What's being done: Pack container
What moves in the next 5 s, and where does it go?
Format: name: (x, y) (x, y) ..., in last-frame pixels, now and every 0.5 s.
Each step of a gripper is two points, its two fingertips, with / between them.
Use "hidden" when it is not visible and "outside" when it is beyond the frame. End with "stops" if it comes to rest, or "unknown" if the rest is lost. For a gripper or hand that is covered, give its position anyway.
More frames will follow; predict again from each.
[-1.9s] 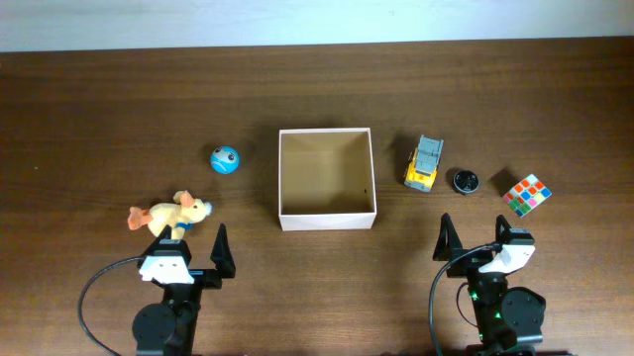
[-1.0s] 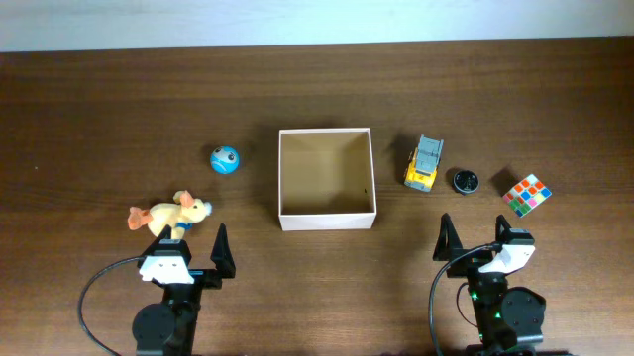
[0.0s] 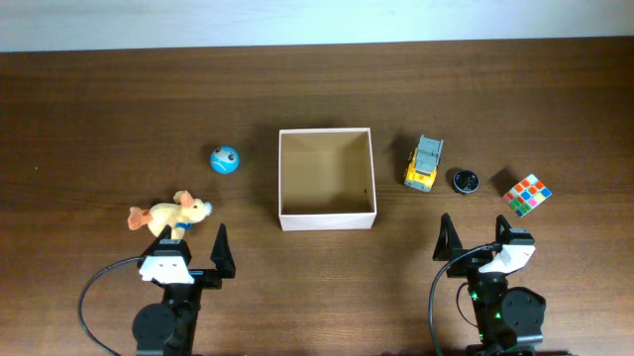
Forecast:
robot's right gripper: (447, 215)/(494, 217) (447, 215)/(494, 217) (446, 215)/(494, 217) (447, 217)/(496, 217) (453, 196)/(506, 201) (430, 187)/(479, 193) (484, 177)/(532, 197) (521, 169)/(562, 205) (526, 179)/(557, 218) (521, 171)/(549, 209) (523, 162)/(551, 200)

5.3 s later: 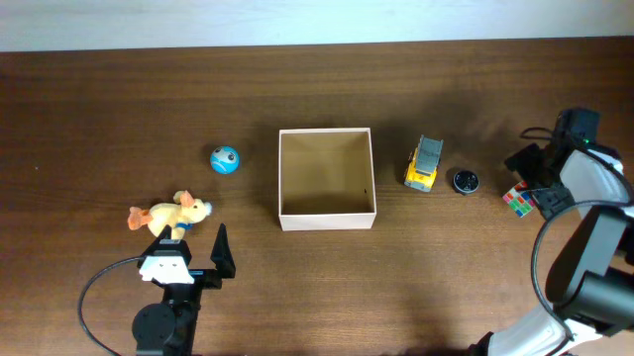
multicoloured puzzle cube: (527, 195) (525, 195) (520, 193) (514, 191) (508, 182) (497, 140) (442, 121) (369, 130) hidden hidden hidden
robot's right gripper: (516, 170)/(543, 207) (516, 180)/(534, 204) (509, 179)/(524, 200) (507, 179)/(520, 197) (504, 172)/(518, 190) (524, 114)/(539, 133) (426, 98)/(445, 106) (332, 131)/(357, 131) (342, 132)/(366, 133) stops

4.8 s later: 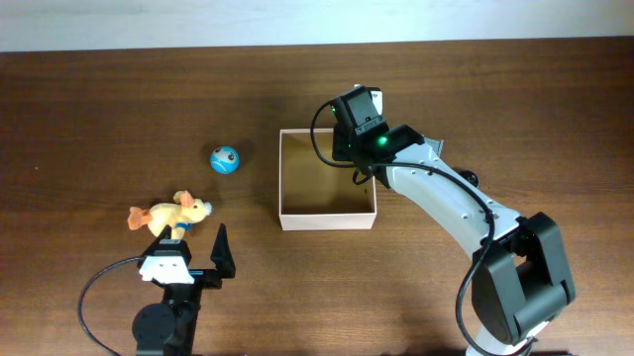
robot's right gripper: (342, 137)/(365, 138) (342, 139)/(365, 138) (342, 138)/(365, 136) (340, 139)/(363, 135) (329, 139)/(352, 134) (328, 140)/(351, 135) (327, 144)/(349, 139) (332, 144)/(355, 138) (331, 144)/(361, 137) (327, 147)/(356, 140) (289, 170)/(305, 163)

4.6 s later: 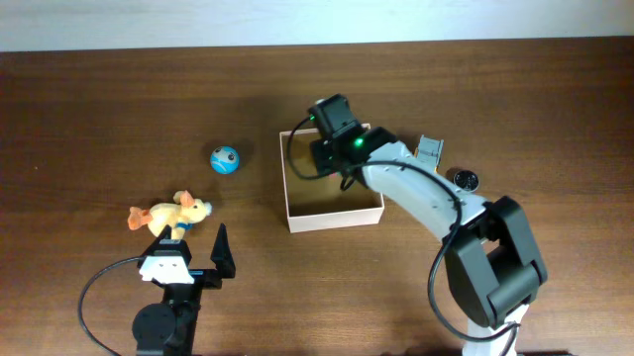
multicoloured puzzle cube: hidden hidden hidden hidden (349, 153) (349, 153) (349, 153) hidden hidden hidden (364, 155)
robot's right gripper: (321, 154)/(345, 147) (286, 165)/(303, 157) (295, 158)/(311, 152) (303, 152)/(320, 146) (300, 158)/(317, 153) (304, 167)/(320, 161) (300, 159)/(316, 153) (317, 151)/(333, 146) (318, 151)/(334, 146) (320, 155)/(335, 148) (318, 147)/(334, 140)

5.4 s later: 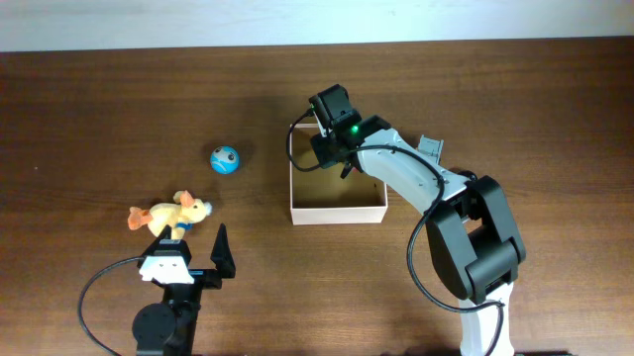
robot's right gripper: (324, 147)/(340, 140) (329, 148)/(345, 141) (317, 164)/(334, 155) (370, 130)/(410, 121) (426, 128)/(478, 138) (411, 145)/(455, 158) (410, 148)/(452, 161) (416, 149)/(455, 162) (415, 161)/(445, 169) (419, 161)/(441, 167) (420, 165)/(441, 169)

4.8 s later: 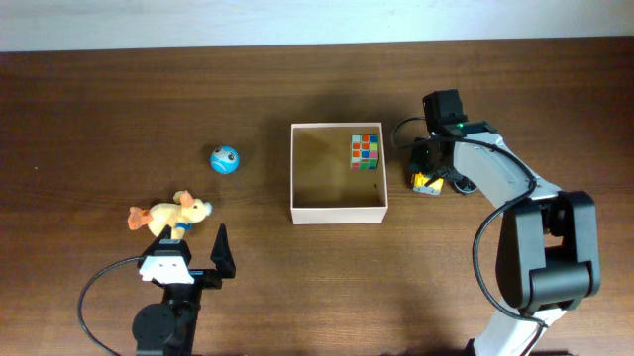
yellow and grey toy truck: (430, 166) (434, 159) (410, 133) (354, 138) (328, 148) (316, 152) (312, 159) stops
robot's right gripper: (420, 164)/(440, 168) (423, 155)/(445, 158) (398, 130)/(421, 131) (334, 133)/(357, 130) (318, 148)/(340, 148) (303, 152)/(324, 152) (300, 144)/(321, 145) (300, 149)/(322, 149) (300, 139)/(328, 136) (324, 149)/(352, 145) (327, 157)/(355, 153)

